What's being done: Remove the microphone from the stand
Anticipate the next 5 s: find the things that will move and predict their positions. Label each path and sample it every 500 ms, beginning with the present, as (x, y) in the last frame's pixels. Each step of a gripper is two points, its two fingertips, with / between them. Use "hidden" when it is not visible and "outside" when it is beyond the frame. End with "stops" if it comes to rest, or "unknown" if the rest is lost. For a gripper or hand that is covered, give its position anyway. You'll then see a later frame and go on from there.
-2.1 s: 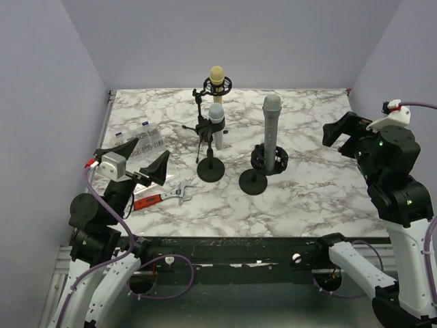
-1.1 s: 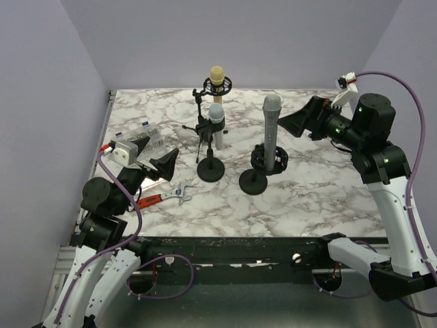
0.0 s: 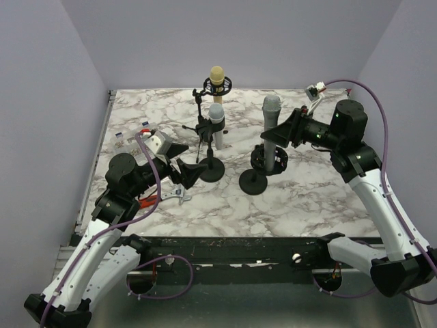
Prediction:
silver microphone: (272, 131) (290, 123) (320, 109) (341, 101) (306, 125) (294, 116) (288, 114) (285, 113) stops
robot's left gripper: (190, 146)/(208, 165) (191, 148)/(209, 167) (192, 149)/(210, 168) (193, 149)/(210, 169) (194, 150)/(211, 171) (196, 152)/(213, 174) stops
robot's right gripper: (263, 133)/(269, 130) (267, 122)/(272, 120) (300, 87)/(308, 86) (334, 99)/(345, 103) (307, 120)/(316, 122) (293, 109)/(302, 109) (286, 107)/(294, 107) (281, 111)/(289, 111) (277, 110)/(292, 108) (275, 105)/(295, 104) (281, 113)/(303, 119)

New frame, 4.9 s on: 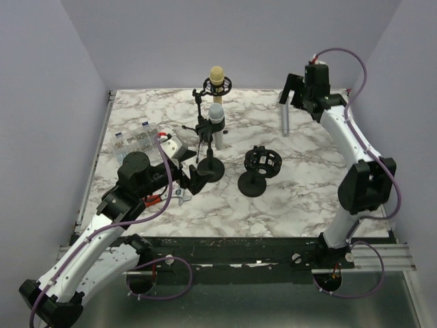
black round-base stand with shock mount: (259, 171) (259, 171) (259, 171) (259, 171) (258, 172) (256, 175) (251, 176) (251, 176) (245, 182) (248, 178) (247, 175)
robot's left gripper: (198, 153)/(215, 173) (197, 152)/(214, 173) (198, 153)/(215, 174) (198, 153)/(215, 174) (198, 153)/(215, 174) (198, 153)/(215, 174) (199, 153)/(215, 175) (196, 152)/(214, 173) (172, 142)/(197, 156) stops
robot's right gripper: (282, 99)/(305, 105) (275, 134)/(293, 140) (263, 141)/(269, 142) (261, 146)/(264, 148) (260, 146)/(263, 147) (258, 150)/(262, 153) (256, 156)/(260, 161) (256, 154)/(261, 160) (263, 129)/(276, 135) (262, 130)/(279, 134) (221, 128)/(244, 120)

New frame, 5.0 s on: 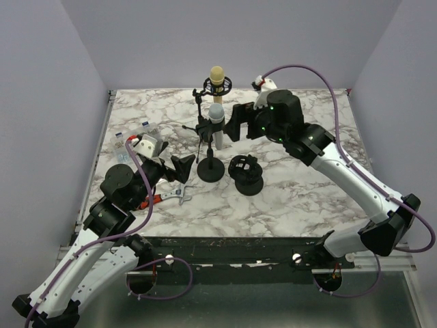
white microphone: (217, 125) (217, 125) (217, 125) (217, 125) (217, 125) (217, 125) (217, 123) (219, 110) (224, 98) (275, 98) hidden
robot's left gripper: (169, 142)/(195, 154) (171, 142)/(196, 154) (175, 143)/(200, 155) (179, 145)/(203, 157) (170, 124)/(196, 134) (190, 128)/(210, 139) (197, 125)/(215, 135) (203, 128)/(208, 131) (204, 129)/(211, 133) (204, 129)/(212, 134) (200, 129)/(215, 137)
robot's right gripper: (225, 128)/(248, 121) (206, 118)/(233, 110) (207, 117)/(229, 110) (209, 115)/(222, 110) (208, 116)/(221, 110) (207, 116)/(221, 111) (207, 116)/(221, 111) (207, 112)/(221, 107) (213, 82)/(229, 77) (280, 75)/(299, 74) (292, 104)/(308, 104)

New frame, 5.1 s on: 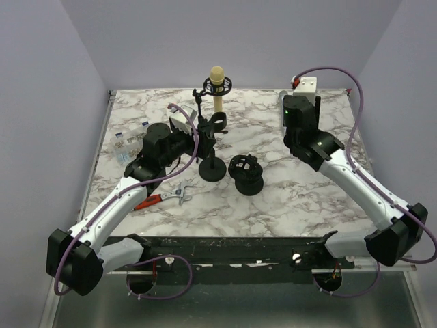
silver microphone: (284, 112) (284, 112) (284, 112) (284, 112) (284, 112) (284, 112) (279, 112) (272, 112) (269, 112) (273, 112) (276, 112)
white microphone: hidden (306, 142) (305, 142) (302, 129) (301, 119) (299, 114) stops
robot's left gripper: (198, 130)/(216, 139) (185, 124)/(205, 136) (174, 129)/(195, 142) (173, 129)/(195, 143) (173, 130)/(196, 141) (176, 130)/(200, 141) (178, 131)/(201, 142) (179, 131)/(202, 142) (177, 131)/(200, 142) (178, 132)/(202, 144) (181, 134)/(205, 147)
robot's right gripper: (296, 110)/(312, 111) (311, 131)/(324, 132) (302, 124)/(315, 124) (301, 111)/(312, 110) (298, 96)/(308, 95) (294, 100)/(304, 99) (294, 100)/(304, 99) (291, 100)/(308, 99) (292, 89)/(313, 92) (270, 110)/(287, 119) (240, 113)/(250, 120)

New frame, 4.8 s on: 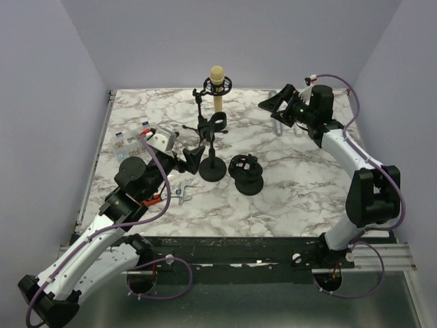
robot's left gripper: (180, 133)/(204, 146) (180, 135)/(205, 148) (178, 134)/(203, 148) (177, 134)/(202, 148) (177, 134)/(202, 148) (178, 135)/(203, 148) (178, 135)/(203, 148) (179, 135)/(204, 148) (179, 135)/(204, 148) (179, 135)/(204, 147) (166, 133)/(193, 144)
robot's right gripper: (259, 105)/(270, 115) (227, 120)/(234, 126) (216, 126)/(223, 134) (210, 128)/(217, 136) (209, 126)/(217, 135) (210, 126)/(217, 133) (210, 126)/(216, 131) (211, 129)/(216, 133) (210, 138)/(216, 141) (207, 135)/(219, 140) (218, 128)/(236, 132)

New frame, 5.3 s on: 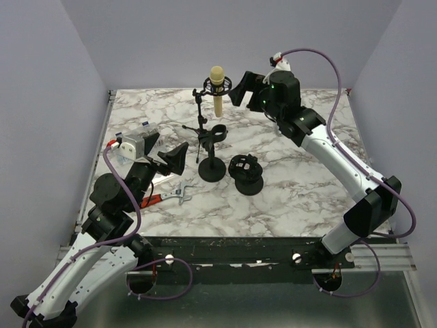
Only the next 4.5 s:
yellow microphone: (217, 90) (217, 90) (217, 90) (218, 92) (217, 89) (226, 68) (254, 53) hidden (294, 133) (292, 128)
robot's left gripper: (160, 133)/(187, 142) (160, 133)/(188, 141) (162, 133)/(190, 142) (163, 134)/(190, 142) (164, 134)/(191, 142) (167, 135)/(193, 143) (168, 136)/(194, 144) (171, 136)/(197, 145) (173, 137)/(198, 145) (175, 138)/(200, 146)
robot's right gripper: (230, 93)/(253, 97) (216, 65)/(239, 66) (212, 72)/(231, 72) (209, 75)/(225, 74) (208, 73)/(221, 72) (222, 50)/(236, 49) (261, 43)/(277, 44) (289, 98)/(305, 99) (285, 117)/(298, 117) (285, 107)/(298, 107)

